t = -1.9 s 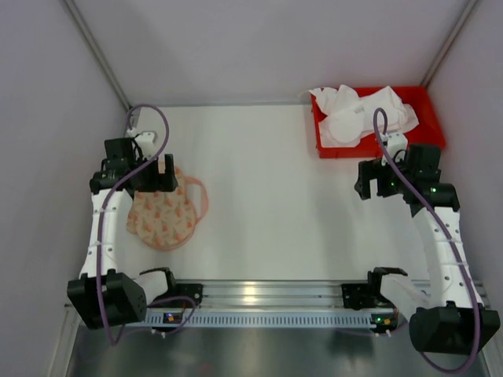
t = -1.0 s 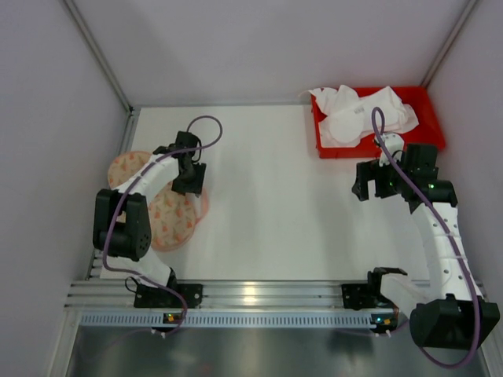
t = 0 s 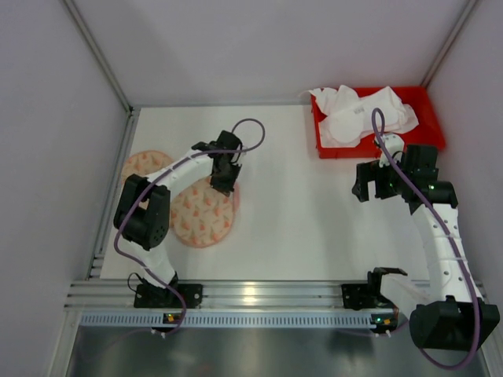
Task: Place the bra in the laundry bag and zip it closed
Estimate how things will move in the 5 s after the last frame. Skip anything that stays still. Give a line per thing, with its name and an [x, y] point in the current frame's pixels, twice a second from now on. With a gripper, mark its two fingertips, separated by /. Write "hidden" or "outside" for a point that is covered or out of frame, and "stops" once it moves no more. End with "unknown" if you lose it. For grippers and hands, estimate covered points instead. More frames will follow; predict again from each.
peach patterned laundry bag: [199, 206] [248, 210] [247, 206] [244, 206] [238, 206] [230, 211] [226, 215] [231, 217] [247, 220] [267, 219] [286, 219]
peach patterned laundry bag: [154, 191] [206, 190] [207, 190] [207, 190] [207, 190] [206, 190] [207, 189] [206, 187] [191, 175] [184, 166] [177, 158]
robot's left gripper: [228, 195]/[228, 195] [265, 185]/[265, 185] [222, 192]/[222, 192] [210, 194]/[210, 194] [203, 197]/[203, 197] [169, 184]/[175, 182] [165, 171]/[173, 165] [190, 168]/[190, 168] [158, 152]/[158, 152] [148, 139]/[148, 139] [146, 139]/[159, 137]
robot's right gripper: [354, 190]/[381, 183] [354, 190]/[380, 183] [327, 188]/[343, 182] [280, 190]/[292, 184] [263, 203]/[273, 198] [269, 203]/[269, 203] [270, 204]/[270, 204] [273, 206]/[273, 206] [299, 207]/[299, 207] [324, 210]/[324, 210] [333, 208]/[333, 208]

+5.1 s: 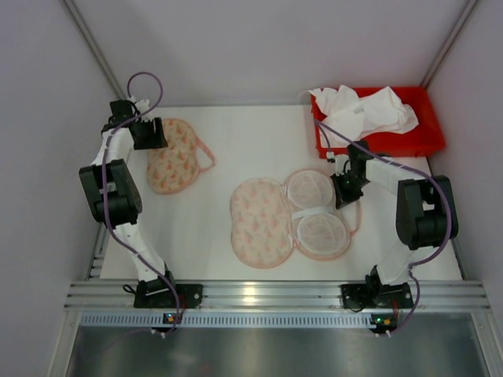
robot's left gripper: [152, 147]/[167, 145] [172, 157]/[190, 158] [179, 156]/[196, 156] [182, 162]/[198, 160] [183, 164]/[199, 161] stops
robot's right gripper: [338, 207]/[338, 207] [335, 208]/[351, 201] [353, 117]/[374, 112] [338, 124]/[348, 123] [319, 142]/[327, 140] [327, 142]/[327, 142] [348, 105]/[348, 105] [334, 129]/[346, 126] [323, 143]/[332, 139] [329, 144]/[329, 144] [343, 114]/[343, 114]

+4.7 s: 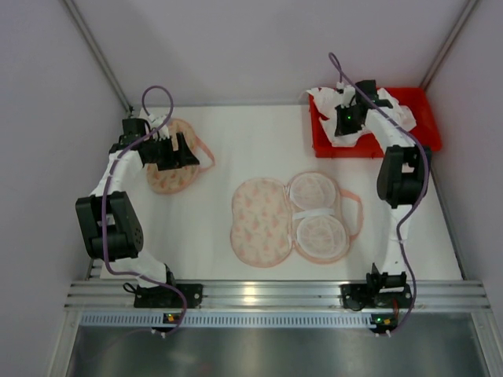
white bra: [362, 118] [367, 117] [350, 128] [330, 155] [327, 179] [326, 202] [325, 205] [325, 205] [320, 205] [318, 211] [317, 214]
robot's left gripper: [182, 166]/[199, 162] [183, 166]/[199, 162] [183, 161]/[199, 158] [183, 161]/[199, 159] [184, 167]/[200, 166] [208, 189]/[223, 192] [222, 212]/[233, 215] [227, 209]/[234, 211] [230, 209]/[234, 210] [231, 209]/[234, 210] [220, 203]/[229, 206]
robot's right gripper: [336, 135]/[336, 135] [344, 112]/[344, 112] [351, 115]/[351, 115] [333, 173]/[333, 173] [320, 216]/[320, 216] [330, 249]/[330, 240] [343, 191]/[357, 185] [342, 184]/[353, 184] [333, 184]/[333, 184] [321, 188]/[326, 188] [326, 183]/[339, 181]

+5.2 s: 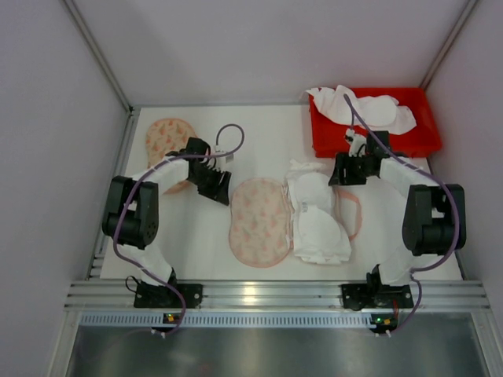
peach patterned laundry bag: [290, 220] [288, 223] [276, 237] [267, 249] stops
white bra: [317, 214] [316, 217] [303, 231] [293, 243] [293, 243] [293, 243] [293, 242] [294, 243] [296, 250] stops
robot's left gripper: [219, 200]/[228, 203] [232, 171]/[239, 174] [236, 175]/[243, 178] [259, 188]/[266, 194] [260, 179]/[268, 186] [264, 181]/[271, 188] [267, 185]/[267, 185] [276, 187]/[276, 187] [282, 231]/[282, 231] [274, 214]/[280, 223] [219, 201]/[227, 208]
robot's right gripper: [330, 184]/[342, 184] [325, 198]/[330, 198] [301, 215]/[310, 212] [314, 205]/[327, 202] [320, 203]/[333, 201] [322, 202]/[335, 201] [323, 202]/[336, 201] [324, 202]/[336, 201] [325, 203]/[337, 201] [325, 204]/[337, 203] [325, 209]/[337, 209]

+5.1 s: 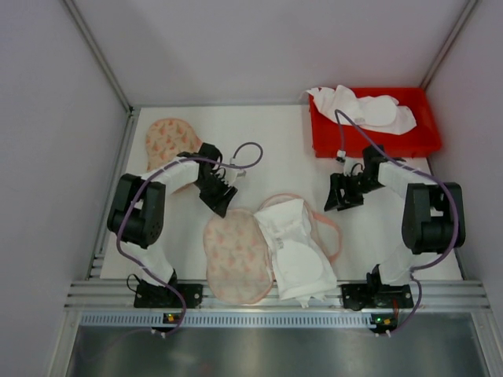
peach patterned laundry bag: [267, 249] [263, 243] [251, 227] [249, 225] [249, 225] [249, 225] [249, 225] [249, 225] [249, 225] [248, 224] [246, 218]
white bra: [296, 251] [290, 247] [276, 233] [274, 232] [274, 232] [274, 232] [274, 232] [274, 232] [275, 230] [275, 222] [272, 216]
robot's left gripper: [217, 208]/[224, 216] [225, 210]/[225, 210] [215, 182]/[219, 185] [243, 202]/[245, 213] [256, 276]/[253, 285] [267, 283]/[261, 292] [273, 278]/[267, 287] [270, 286]/[270, 286] [278, 285]/[278, 285] [278, 224]/[278, 224] [265, 220]/[265, 220]
robot's right gripper: [326, 210]/[337, 209] [325, 211]/[337, 211] [325, 209]/[337, 210] [330, 194]/[343, 194] [336, 189]/[350, 188] [337, 190]/[351, 189] [337, 191]/[351, 190] [337, 191]/[351, 190] [337, 191]/[351, 190] [336, 194]/[350, 192] [334, 196]/[347, 195]

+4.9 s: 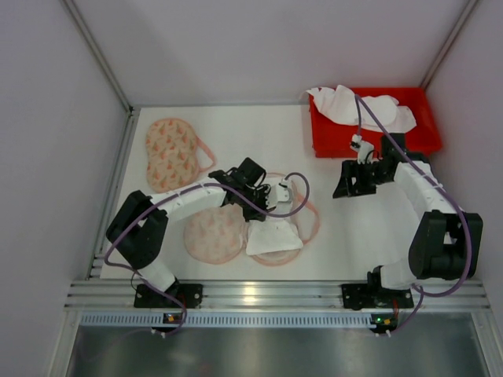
peach patterned laundry bag: [246, 218] [246, 218] [246, 218] [246, 218] [252, 216] [259, 213] [264, 214] [269, 219] [271, 219] [271, 212] [271, 206]
white bra: [272, 216] [271, 215] [271, 215] [271, 215] [269, 214] [266, 213] [265, 214] [269, 217] [271, 217] [271, 211] [272, 205]
robot's left gripper: [265, 220]/[265, 220] [254, 205]/[257, 213] [177, 201]/[185, 202] [183, 220]/[190, 221] [193, 216]/[193, 216] [205, 186]/[205, 186] [265, 207]/[265, 207] [291, 228]/[291, 228] [292, 206]/[299, 210] [215, 175]/[222, 174] [208, 182]/[215, 182]
robot's right gripper: [334, 196]/[348, 195] [332, 202]/[344, 202] [323, 199]/[333, 200] [318, 200]/[327, 200] [320, 200]/[328, 199] [322, 203]/[328, 203] [325, 207]/[327, 207] [326, 208]/[328, 208] [321, 203]/[328, 204] [294, 217]/[299, 216] [287, 180]/[289, 179]

